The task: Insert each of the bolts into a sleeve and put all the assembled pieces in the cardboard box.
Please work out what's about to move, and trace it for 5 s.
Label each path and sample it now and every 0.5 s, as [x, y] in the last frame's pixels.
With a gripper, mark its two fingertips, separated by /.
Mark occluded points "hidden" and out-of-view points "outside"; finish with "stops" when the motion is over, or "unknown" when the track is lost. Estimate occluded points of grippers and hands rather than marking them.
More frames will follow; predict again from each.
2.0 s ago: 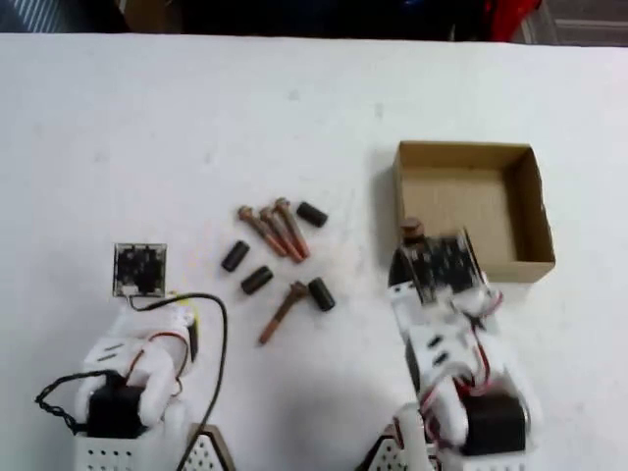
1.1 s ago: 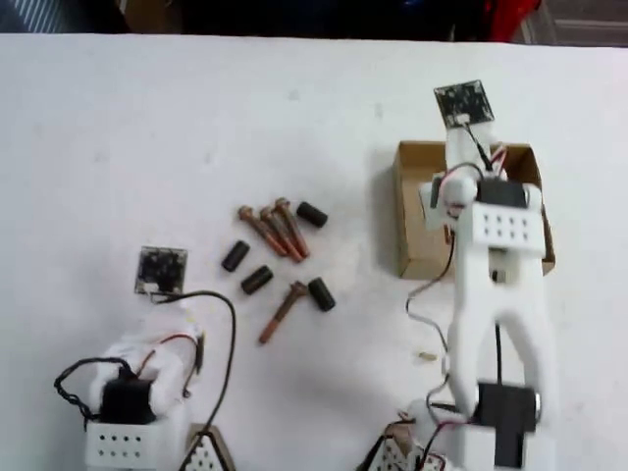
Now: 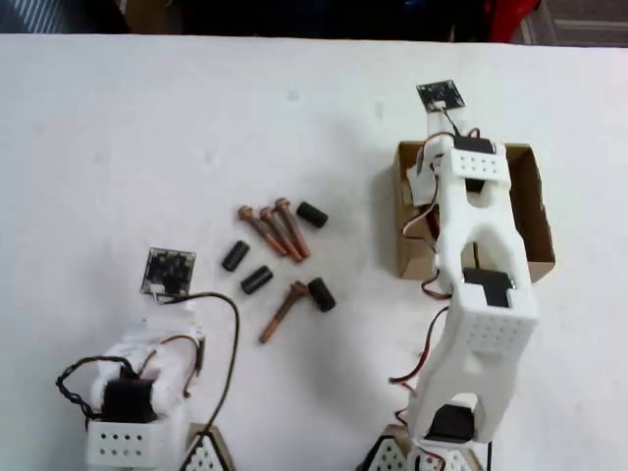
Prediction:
left gripper: [173, 322]/[180, 323] [173, 322]/[180, 323] [173, 322]/[180, 323] [170, 322]/[177, 323] [161, 322]/[167, 322] stops
right gripper: [418, 199]/[444, 194] [420, 184]/[451, 181] [371, 229]/[401, 218] [354, 271]/[383, 256] [330, 294]/[356, 277] [314, 302]/[339, 285] [311, 301]/[334, 287] [322, 295]/[338, 286] [343, 276]/[360, 267] stops

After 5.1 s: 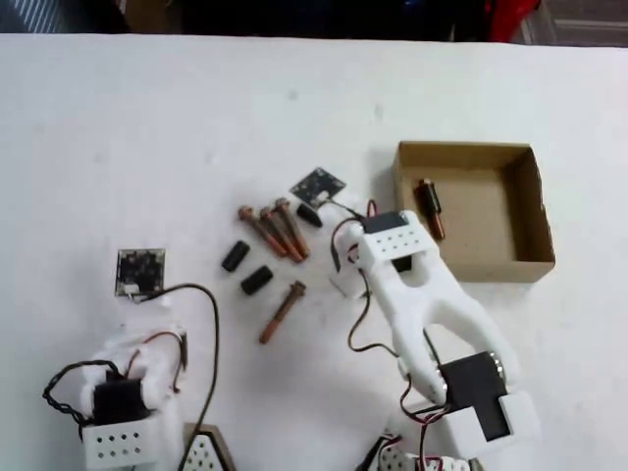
black sleeve: hidden hidden hidden hidden hidden hidden [375, 255] [383, 249] [403, 246] [410, 243] [405, 239]
left gripper: [157, 322]/[164, 322] [157, 322]/[164, 322] [157, 322]/[164, 322] [157, 322]/[164, 322] [157, 322]/[164, 322] [157, 322]/[164, 322] [157, 322]/[164, 322] [157, 321]/[164, 321] [155, 319]/[162, 319] [145, 316]/[152, 316] [143, 310]/[150, 311]
right gripper: [342, 279]/[359, 270] [343, 277]/[360, 269] [347, 269]/[364, 260] [356, 260]/[372, 250] [360, 267]/[377, 256] [361, 270]/[379, 259] [366, 260]/[386, 251] [371, 253]/[393, 245] [391, 248]/[414, 242] [397, 244]/[421, 240] [392, 239]/[415, 235]

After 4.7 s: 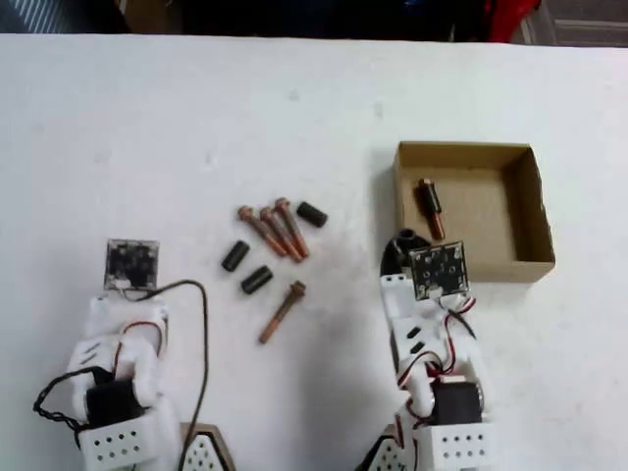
black sleeve: [406, 242] [403, 236] [400, 230] [399, 229] [398, 232] [398, 234] stops
copper bolt: [283, 312] [283, 312] [283, 312] [283, 312] [283, 312] [283, 312] [283, 312] [283, 312] [279, 305] [273, 300] [268, 297]
left gripper: [140, 314]/[147, 314] [145, 308]/[152, 309] [150, 302]/[157, 304] [177, 297]/[189, 304] [219, 292]/[238, 307] [261, 287]/[287, 309] [274, 287]/[301, 307] [276, 288]/[301, 306] [277, 292]/[292, 303] [272, 288]/[284, 299] [251, 282]/[263, 292]
right gripper: [394, 243]/[417, 238] [391, 236]/[414, 232] [388, 228]/[411, 225] [386, 226]/[410, 224] [385, 229]/[409, 227] [385, 232]/[408, 230] stops

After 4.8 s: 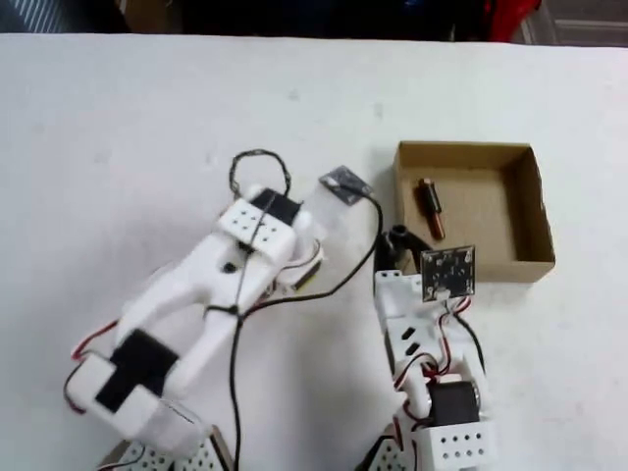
black sleeve: [398, 238] [398, 238] [398, 238] [370, 243] [335, 246] [311, 253] [296, 262] [289, 267] stops
copper bolt: [268, 297] hidden hidden hidden [186, 245] [191, 239] [199, 229] [220, 223] [248, 222] [267, 235] [272, 239]
left gripper: [268, 286]/[280, 296] [225, 276]/[238, 285] [181, 267]/[196, 273] [170, 272]/[186, 277] [173, 249]/[193, 255] [178, 226]/[201, 230] [185, 214]/[209, 216] [206, 206]/[232, 207] [234, 206]/[261, 205] [252, 218]/[279, 219] [258, 222]/[285, 224]
right gripper: [386, 235]/[409, 235] [386, 235]/[409, 235] [386, 235]/[409, 235] [357, 242]/[381, 238] [322, 246]/[346, 239] [298, 253]/[322, 243] [283, 264]/[306, 251] [277, 269]/[300, 255] stops

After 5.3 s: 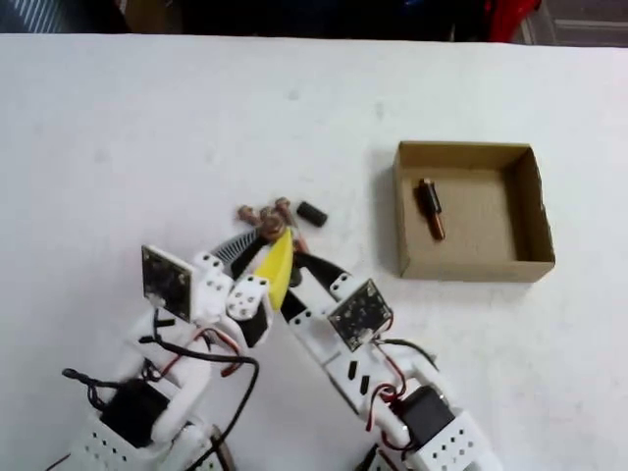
black sleeve: [290, 270] [289, 272] [291, 273] [292, 272] [293, 271] [296, 269] [308, 264] [336, 257] [373, 249] [429, 225] hidden
copper bolt: [277, 243] [285, 257] [288, 263] [293, 272] [295, 272] [298, 270] [309, 265] [336, 257] [373, 248] [429, 224] [468, 193]
left gripper: [263, 228]/[289, 230] [271, 242]/[296, 244] [272, 243]/[306, 250] [273, 238]/[327, 260] [233, 211]/[290, 223] [166, 209]/[182, 211] [161, 247]/[168, 248] [170, 285]/[177, 284] [162, 306]/[169, 306] [159, 315]/[166, 315] [159, 316]/[166, 316]
right gripper: [278, 272]/[300, 258] [277, 273]/[300, 259] [278, 273]/[302, 260] [279, 271]/[304, 258] [280, 269]/[305, 257] [284, 267]/[308, 256] [296, 261]/[320, 251] [323, 254]/[347, 246] [360, 246]/[385, 241] [415, 222]/[442, 219] [454, 185]/[478, 184]

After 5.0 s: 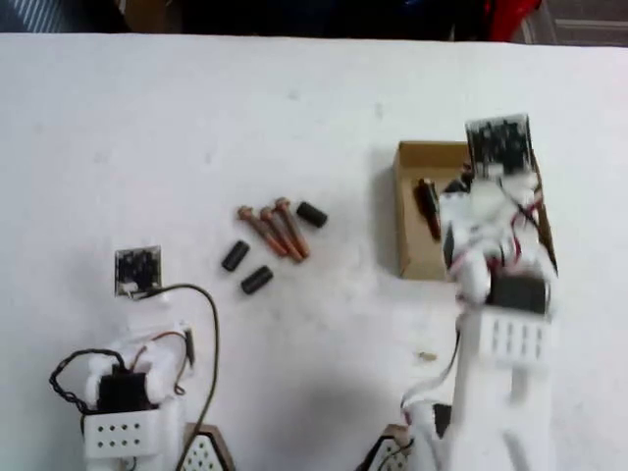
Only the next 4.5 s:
copper bolt: [431, 209] [431, 209] [427, 210] [417, 214] stops
black sleeve: [429, 199] [429, 199] [423, 200] [414, 202] [413, 202] hidden [413, 202] stops
black sleeve: hidden hidden hidden hidden [444, 196] hidden [427, 199] stops
copper bolt: [468, 193] [456, 207] [451, 207] [451, 207] [446, 207] hidden [430, 210] stops
right gripper: [454, 185]/[478, 184] [447, 199]/[465, 197] [441, 198]/[458, 196] [437, 188]/[464, 186] [409, 182]/[438, 178] [356, 201]/[384, 191] [316, 218]/[343, 204] [301, 222]/[326, 207] [300, 221]/[323, 207] [302, 220]/[321, 208]

